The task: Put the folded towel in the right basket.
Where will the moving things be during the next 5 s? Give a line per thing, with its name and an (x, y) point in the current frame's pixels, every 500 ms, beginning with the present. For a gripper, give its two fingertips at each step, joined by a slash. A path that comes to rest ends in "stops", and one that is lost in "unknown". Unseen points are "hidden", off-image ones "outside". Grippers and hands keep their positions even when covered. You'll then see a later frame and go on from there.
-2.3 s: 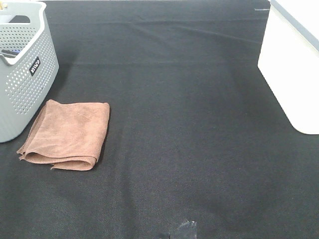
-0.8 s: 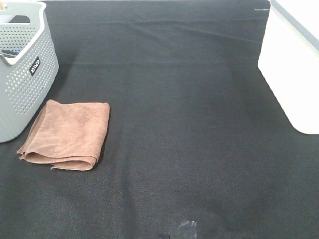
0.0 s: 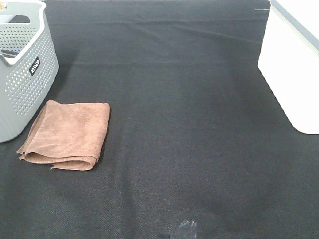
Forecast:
folded brown towel: (68, 134) (68, 134) (68, 134) (68, 134) (68, 134) (68, 134) (68, 134) (68, 134) (61, 137) (58, 145) (104, 102)
black robot gripper: outside outside outside outside (231, 72)/(267, 94) (127, 93)/(164, 111) (93, 107)/(129, 121) (88, 108)/(121, 126) (58, 115)/(90, 133) (60, 135)/(73, 140) (103, 91)/(107, 93)

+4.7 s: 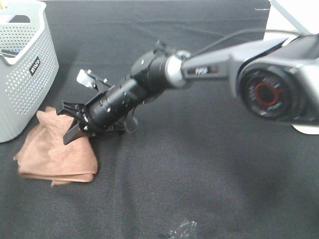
folded brown towel: (57, 148) (134, 78) (285, 2) hidden hidden hidden hidden hidden hidden hidden hidden
black robot gripper: (65, 143)/(69, 142) (118, 71)/(122, 73) outside outside outside outside outside outside outside outside outside

